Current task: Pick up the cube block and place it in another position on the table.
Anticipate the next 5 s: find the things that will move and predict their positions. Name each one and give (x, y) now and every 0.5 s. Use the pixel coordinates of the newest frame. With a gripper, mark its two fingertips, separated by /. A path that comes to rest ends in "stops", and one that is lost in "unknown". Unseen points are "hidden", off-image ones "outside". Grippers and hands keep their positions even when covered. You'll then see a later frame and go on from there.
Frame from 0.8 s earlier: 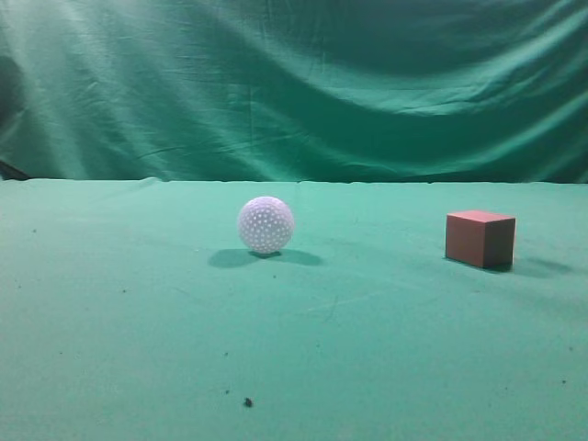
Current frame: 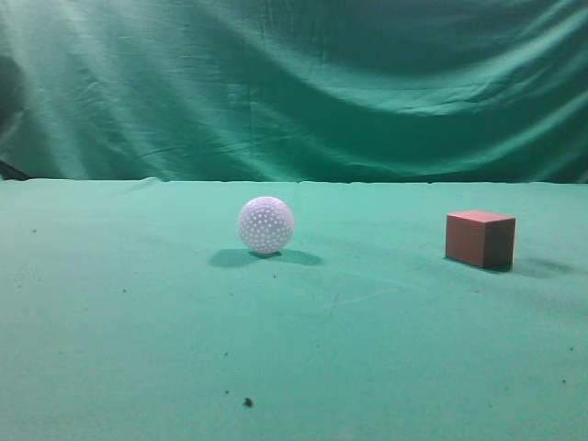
red cube block: (481, 239) (481, 239) (481, 239) (481, 239) (481, 239) (481, 239) (458, 189) (459, 196) (461, 202) stops
black robot gripper: outside outside outside outside outside (458, 230)/(536, 218) (448, 194)/(487, 188) (448, 201)/(486, 196) (440, 205)/(493, 198) outside outside

